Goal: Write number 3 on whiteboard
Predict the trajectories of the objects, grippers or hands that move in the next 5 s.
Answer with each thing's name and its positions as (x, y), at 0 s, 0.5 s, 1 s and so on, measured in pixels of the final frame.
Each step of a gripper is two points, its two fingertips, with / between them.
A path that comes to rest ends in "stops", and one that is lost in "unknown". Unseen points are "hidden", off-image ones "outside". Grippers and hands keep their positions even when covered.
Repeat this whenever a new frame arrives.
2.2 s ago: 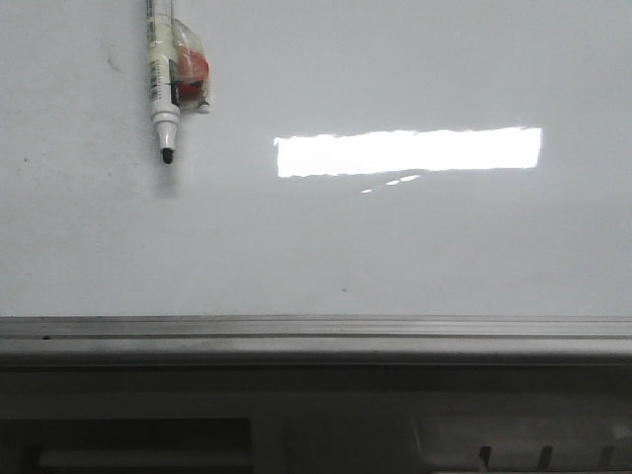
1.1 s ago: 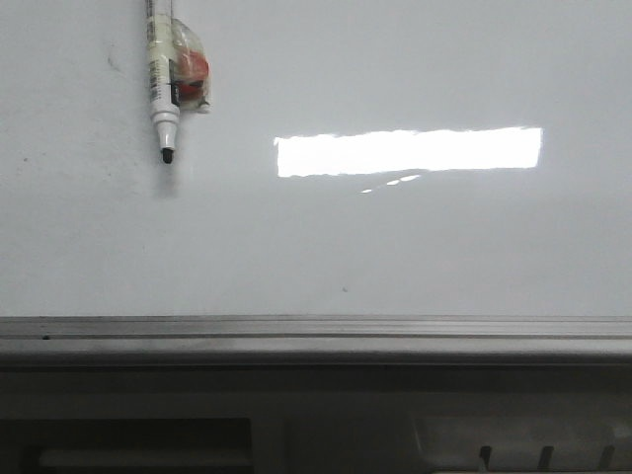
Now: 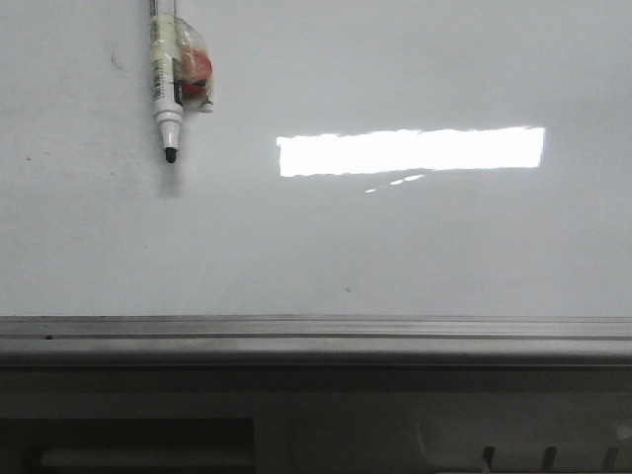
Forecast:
white marker with taped red magnet: (172, 60) (169, 61) (176, 38) hidden hidden hidden hidden hidden (323, 11) (314, 68) (309, 132)
left gripper: outside (99, 60)/(60, 98) (199, 72)/(156, 83) outside outside outside outside outside outside outside outside
right gripper: outside outside outside outside outside outside outside outside outside (289, 37)/(323, 36) (280, 102)/(316, 98)

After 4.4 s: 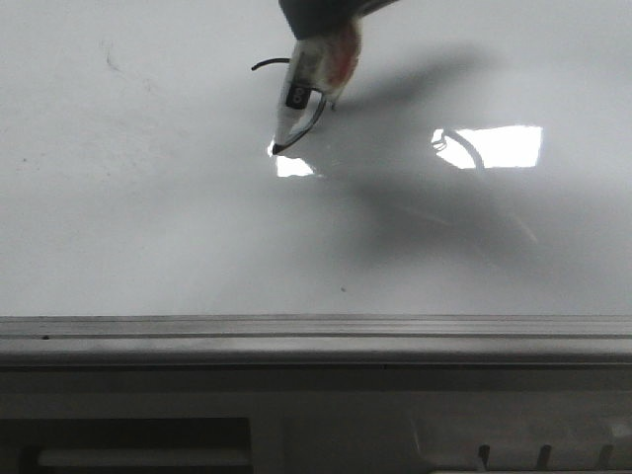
white marker with taped red magnet: (315, 55) (310, 119) (305, 184) hidden hidden hidden hidden hidden hidden hidden hidden
left gripper: outside outside outside outside outside outside outside outside (36, 2)/(10, 0) (91, 53)/(64, 56) (146, 104)/(118, 111)
right gripper: (291, 24)/(324, 24) (282, 89)/(317, 86) (273, 154)/(310, 148) outside outside outside outside outside outside outside outside

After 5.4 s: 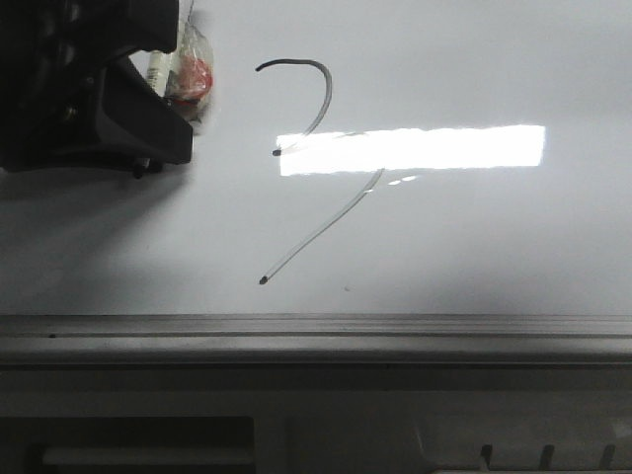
white marker with taped red magnet: (169, 71) (187, 81) (186, 83) (186, 83) (186, 83) (188, 83) (191, 83) (188, 84) (187, 84) (185, 83) (180, 86)
left gripper: (191, 145)/(161, 156) (225, 132)/(158, 158) outside outside outside outside outside outside outside outside outside

